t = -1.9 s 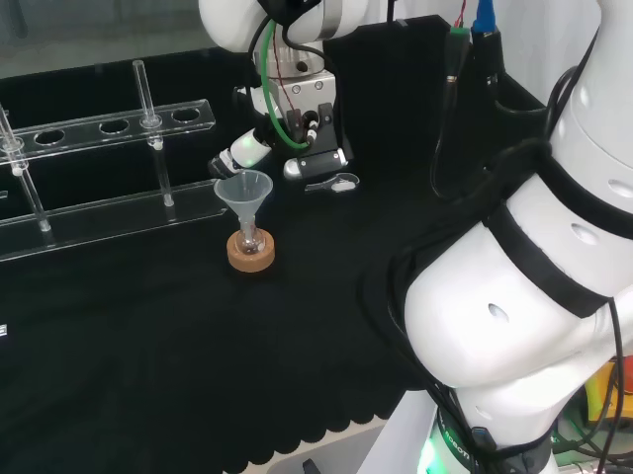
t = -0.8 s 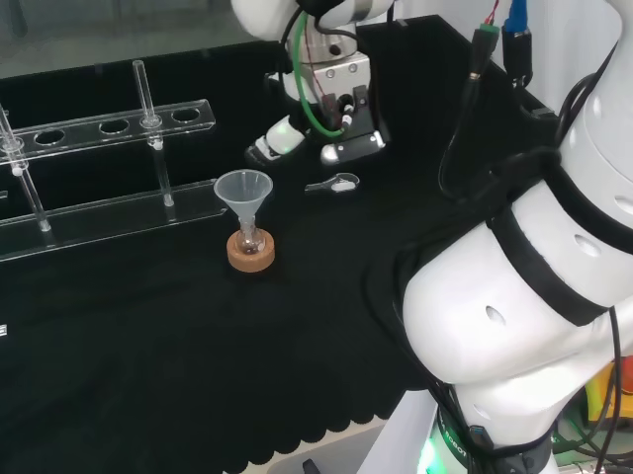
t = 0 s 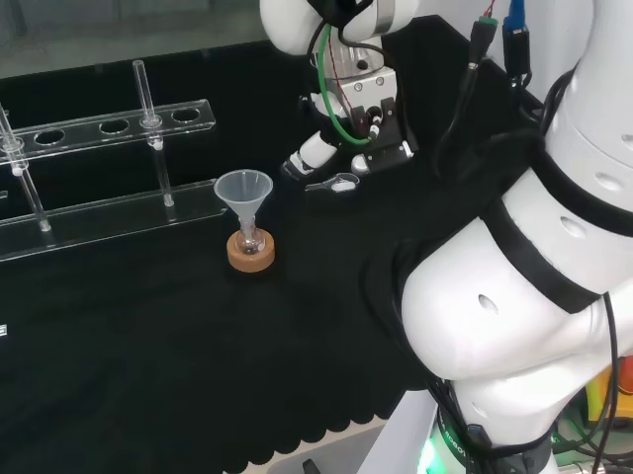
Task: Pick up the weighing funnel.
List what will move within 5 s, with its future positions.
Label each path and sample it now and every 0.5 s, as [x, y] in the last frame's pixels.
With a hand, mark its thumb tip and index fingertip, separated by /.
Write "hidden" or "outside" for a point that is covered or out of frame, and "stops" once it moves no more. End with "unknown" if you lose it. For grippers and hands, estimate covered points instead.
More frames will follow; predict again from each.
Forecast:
robot hand: [287, 172]/[304, 107] [298, 175]/[315, 112] [305, 174]/[322, 114] [310, 169]/[326, 109] [315, 164]/[330, 105] [322, 165]/[334, 105] [329, 169]/[338, 109] [330, 178]/[339, 119] [329, 184]/[338, 128] [329, 186]/[338, 138] [333, 189]/[342, 145]

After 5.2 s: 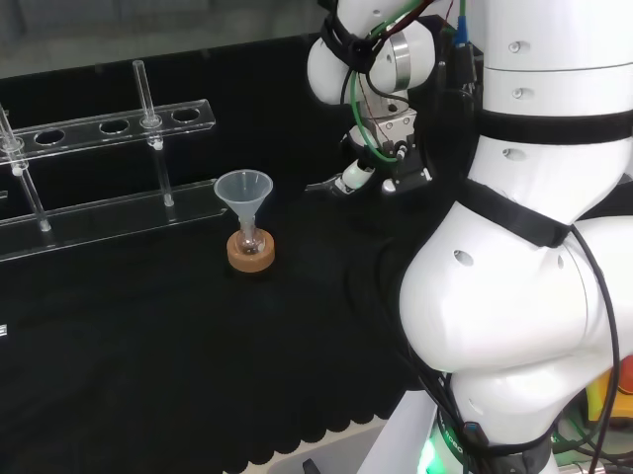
robot hand: [336, 191]/[344, 147] [337, 193]/[346, 152] [336, 196]/[345, 156] [339, 195]/[347, 159] [338, 198]/[346, 164] [336, 198]/[344, 166] [335, 197]/[343, 168] [336, 195]/[343, 169] stops

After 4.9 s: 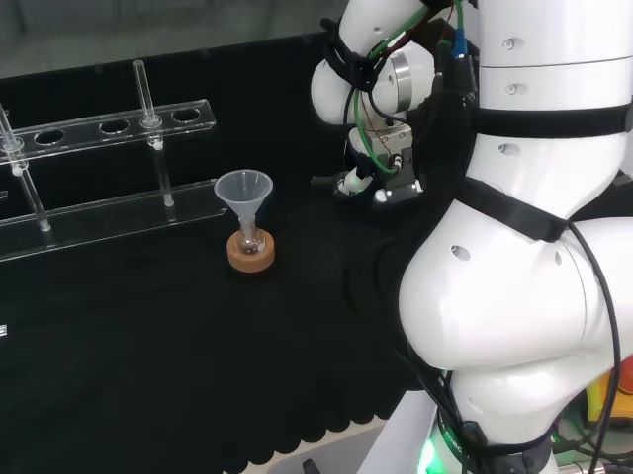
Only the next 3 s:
glass weighing funnel with white powder: [339, 181] [337, 180] [338, 177] [338, 167] [338, 152] [336, 138] [333, 131]
robot hand: [340, 194]/[347, 172] [338, 192]/[346, 171] [339, 188]/[347, 168] [340, 179]/[348, 158] [341, 166]/[349, 143] [340, 152]/[348, 129] [338, 145]/[345, 122]

